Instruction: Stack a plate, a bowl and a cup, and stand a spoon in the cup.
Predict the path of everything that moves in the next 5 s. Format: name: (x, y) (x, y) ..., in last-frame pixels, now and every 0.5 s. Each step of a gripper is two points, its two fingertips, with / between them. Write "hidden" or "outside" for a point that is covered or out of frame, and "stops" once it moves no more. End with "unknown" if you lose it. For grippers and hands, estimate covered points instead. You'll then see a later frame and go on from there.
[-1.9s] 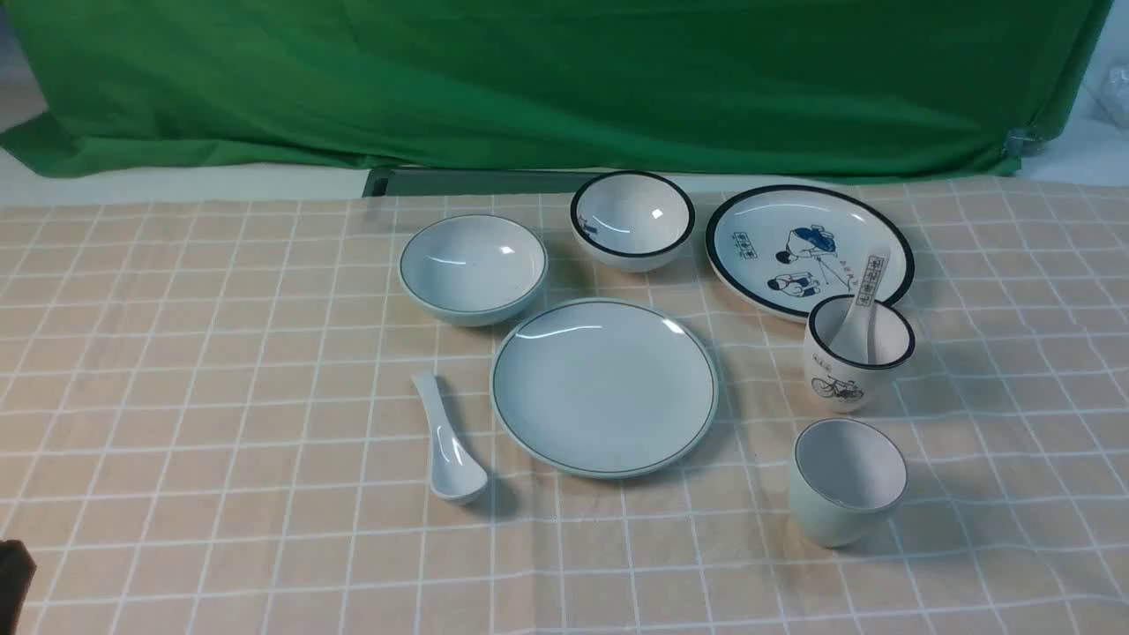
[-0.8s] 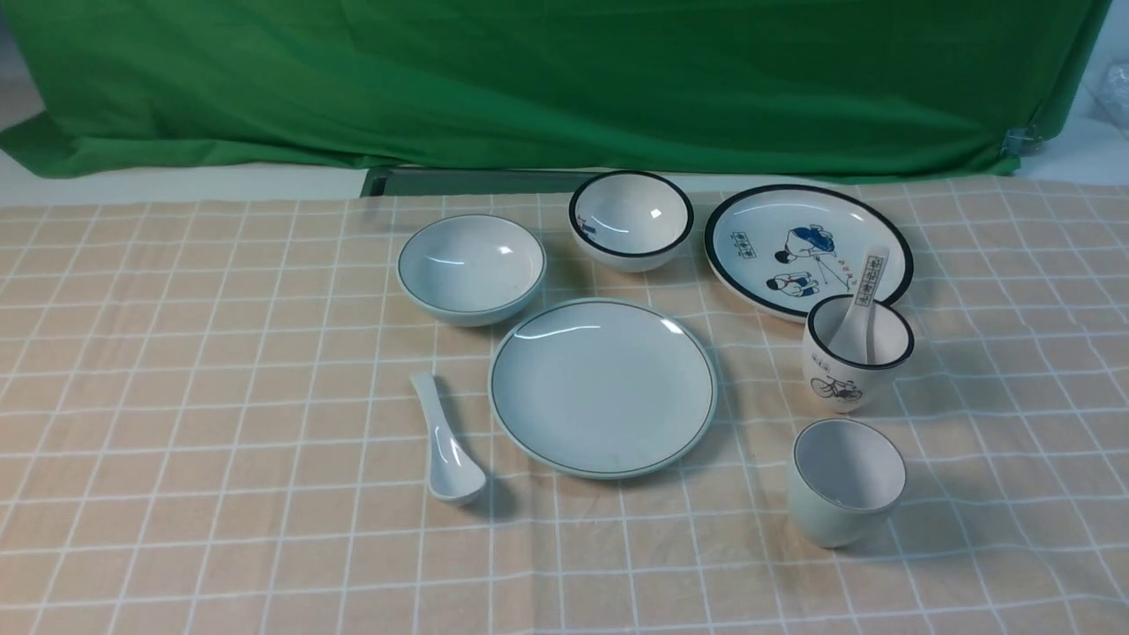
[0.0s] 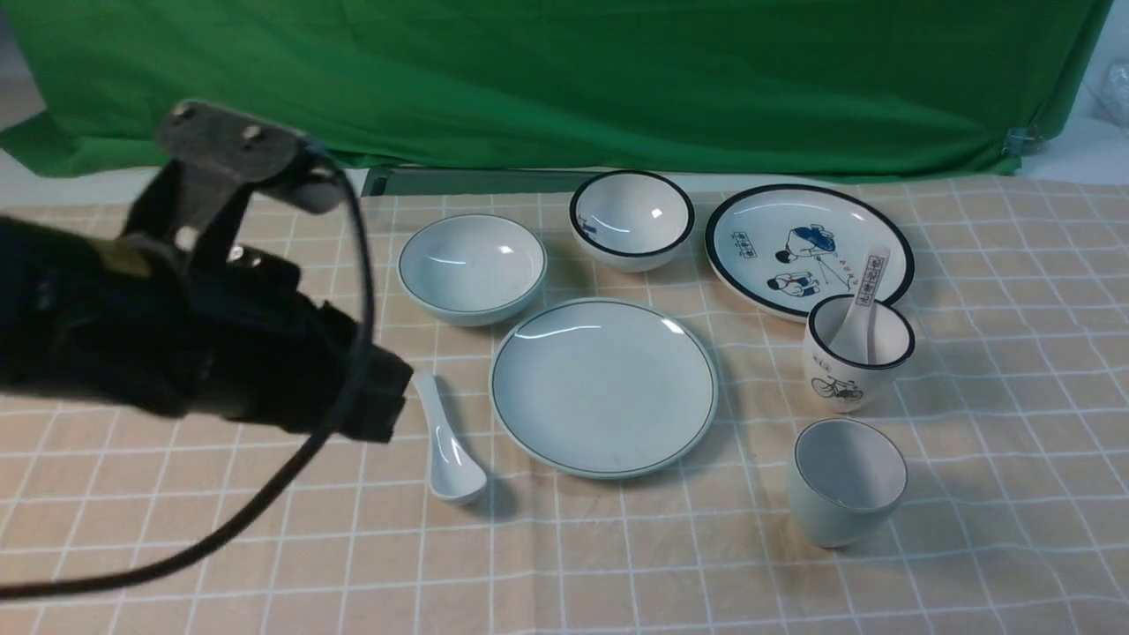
plain pale blue bowl: (473, 270) (473, 270) (473, 270) (443, 254) (507, 302) (625, 383) (614, 374) stops
plain pale blue cup: (847, 482) (847, 482) (847, 482) (847, 482) (847, 482) (847, 482) (847, 482) (847, 482) (847, 482) (803, 437) (640, 332)
robot's left gripper: (397, 375)/(399, 376) (453, 307)/(455, 309) (475, 261)/(497, 293) (456, 292)/(468, 314) (546, 321)/(547, 324) (636, 454)/(637, 457) (626, 431)/(628, 447) (623, 304)/(673, 372) (487, 324)/(487, 325) (338, 419)/(339, 420) (343, 433)/(343, 434)
robot's right gripper: outside outside (1118, 607)/outside (1116, 612)/outside (1116, 608)/outside (1117, 609)/outside (1110, 615)/outside (1010, 515)/(1047, 494) (780, 497)/(824, 467) (743, 470)/(752, 465) (588, 350)/(597, 346)

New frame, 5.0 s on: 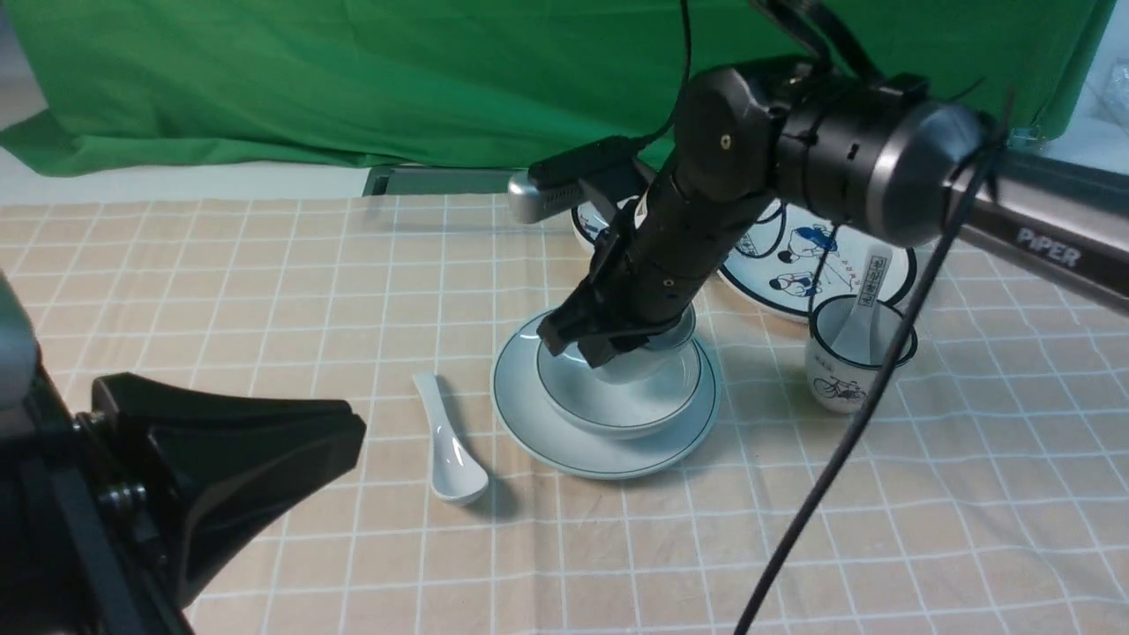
plain pale blue cup: (640, 332) (616, 355) stops
plain white ceramic spoon: (450, 443) (450, 443) (450, 443) (450, 443) (440, 445) (416, 411) (552, 241) (615, 237) (637, 267) (638, 291) (639, 305)
robot's left gripper: (343, 433)/(343, 434) (330, 460)/(331, 461) (355, 437)/(366, 439) (390, 415)/(447, 415) (398, 408)/(449, 412) (423, 393)/(428, 394) (626, 175)/(632, 178) (662, 200)/(666, 202) (648, 246)/(667, 253) (568, 185)/(619, 203) (199, 331)/(201, 333)
robot's right gripper: (588, 350)/(597, 346) (567, 380)/(613, 358) (697, 268)/(714, 257) (912, 421)/(924, 409) (946, 562)/(959, 548) (945, 562)/(961, 546) (931, 542)/(949, 526) (930, 540)/(947, 523) (924, 531)/(942, 515) (986, 443)/(1006, 425) outside

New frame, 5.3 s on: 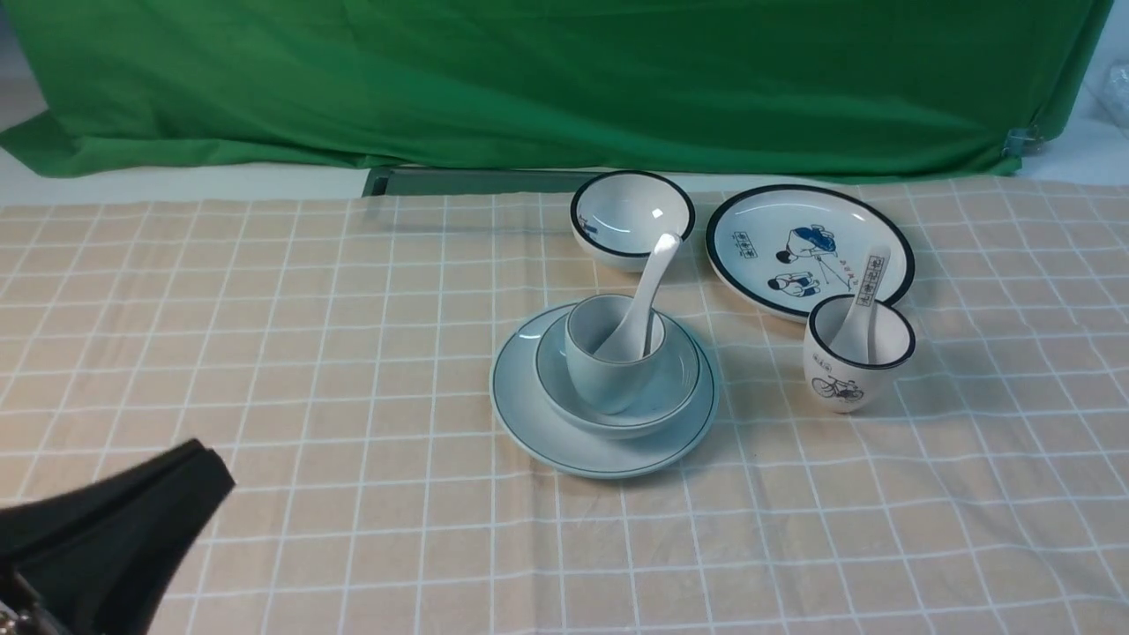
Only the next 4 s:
robot's left gripper: (208, 464)/(209, 465) (251, 568)/(252, 569) (251, 570)/(252, 572) (250, 571)/(252, 572) (250, 571)/(252, 572) (31, 457)/(33, 457) outside stops

